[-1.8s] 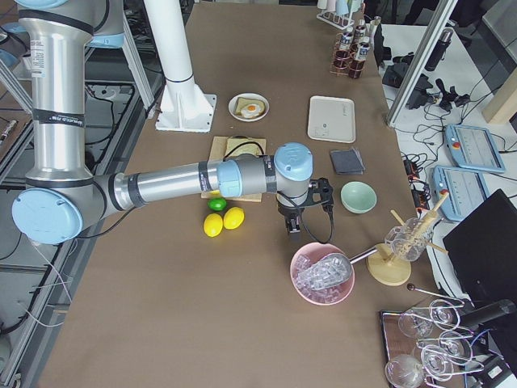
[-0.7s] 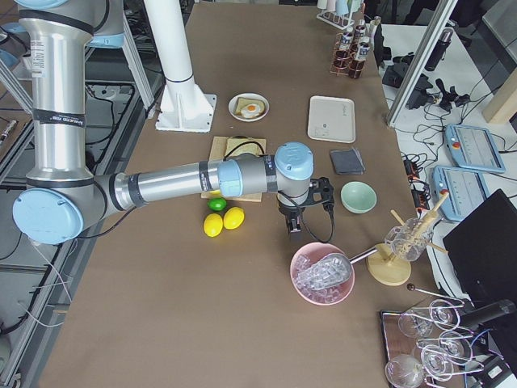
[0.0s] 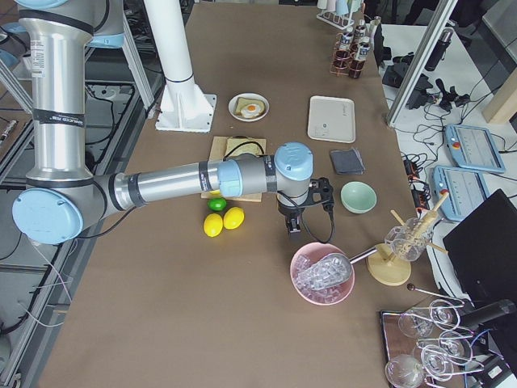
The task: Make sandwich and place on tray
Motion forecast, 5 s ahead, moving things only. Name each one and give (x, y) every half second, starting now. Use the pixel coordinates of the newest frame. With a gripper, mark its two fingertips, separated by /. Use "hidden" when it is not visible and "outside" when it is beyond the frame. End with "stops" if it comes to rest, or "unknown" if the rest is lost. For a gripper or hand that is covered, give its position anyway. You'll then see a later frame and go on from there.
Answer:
robot's left gripper: (297, 0)/(296, 6) (297, 0)/(296, 6) (297, 0)/(296, 6) (297, 0)/(296, 6) (297, 0)/(296, 6) (297, 7)/(296, 12) (295, 23)/(294, 28) (290, 37)/(291, 41) (287, 47)/(289, 51) stops
robot's right gripper: (287, 210)/(292, 236) (287, 210)/(292, 236) (287, 210)/(292, 237) (287, 210)/(292, 236) (288, 208)/(293, 235) (292, 196)/(298, 223) (294, 174)/(300, 200) (293, 152)/(295, 176) (285, 143)/(285, 165) (276, 137)/(275, 158) (261, 131)/(259, 151)

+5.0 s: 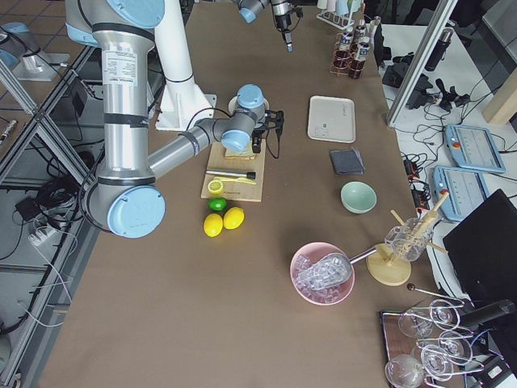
plain bread slice: (241, 149) (241, 149) (241, 149) (241, 148) (246, 140) (252, 131) (256, 119) (256, 104) (250, 105) stops
robot's right gripper: (260, 131)/(258, 150) (247, 136)/(246, 154) (243, 143)/(242, 161) (243, 150)/(242, 161) (245, 154)/(244, 156) (249, 145)/(249, 147) (257, 122)/(257, 123) (255, 109)/(255, 110) (248, 109)/(248, 110) (246, 111)/(246, 112) (251, 109)/(251, 110)

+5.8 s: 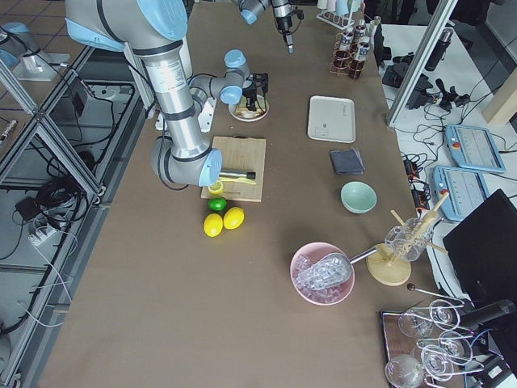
plain bread slice: (250, 103) (250, 103) (250, 103) (250, 103) (250, 103) (250, 103) (250, 103) (260, 102) (282, 100) (304, 98) (318, 100)
round white plate: (249, 107) (249, 107) (249, 107) (249, 107) (249, 107) (248, 107) (248, 108) (258, 108) (279, 106) (300, 105) (314, 106)
bread slice with fried egg: (250, 108) (250, 108) (250, 108) (250, 108) (250, 108) (249, 108) (249, 109) (259, 108) (280, 107) (301, 105) (314, 107)
robot's left gripper: (288, 49)/(291, 53) (288, 51)/(290, 55) (279, 67)/(281, 71) (264, 81)/(265, 85) (255, 89)/(255, 92) (249, 94)/(248, 97) (248, 97)/(248, 98) (251, 94)/(251, 94) (264, 89)/(264, 89) (285, 94)/(286, 94) (313, 99)/(313, 99)
robot's right gripper: (255, 102)/(254, 110) (259, 91)/(258, 107) (270, 95)/(267, 112) (278, 100)/(274, 118) (277, 103)/(273, 121) stops

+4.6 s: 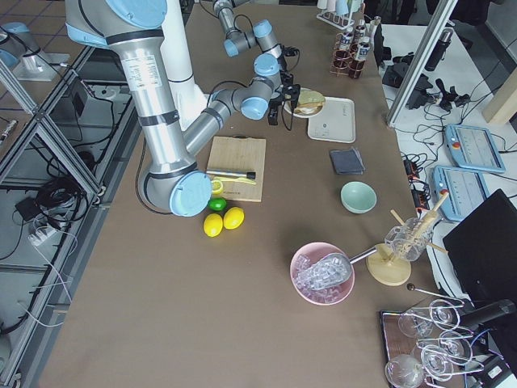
plain bread slice: (308, 98) (321, 101) (333, 103) (341, 106) (341, 108) stops
round white plate: (304, 104) (316, 107) (329, 109) (337, 111) stops
bread slice with fried egg: (305, 105) (316, 108) (328, 110) (336, 112) stops
robot's left gripper: (290, 94)/(291, 94) (315, 100)/(316, 100) (321, 102)/(322, 102) (320, 102)/(323, 103) (315, 99)/(326, 101) (311, 94)/(322, 95) (297, 67)/(305, 71) (297, 42)/(301, 51) (305, 7)/(306, 17) outside outside
robot's right gripper: (279, 105)/(275, 124) (279, 105)/(275, 123) (280, 105)/(276, 123) (280, 105)/(276, 123) (281, 106)/(277, 124) (283, 105)/(279, 123) (294, 111)/(291, 130) (309, 144)/(310, 161) (313, 183)/(318, 203) (296, 213)/(300, 238) (287, 237)/(290, 264)

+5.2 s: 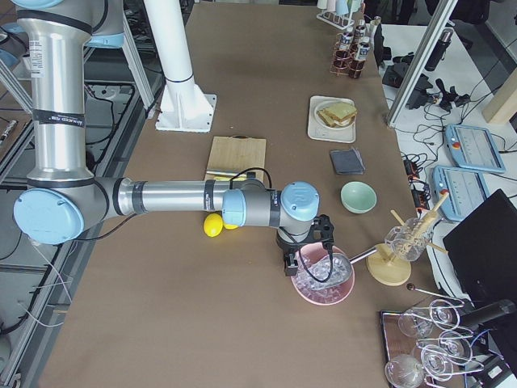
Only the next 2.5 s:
robot's right gripper: (284, 241)/(288, 269) (282, 246)/(286, 275) (286, 248)/(290, 277) (294, 239)/(299, 268) (303, 232)/(309, 259) (304, 231)/(310, 259)

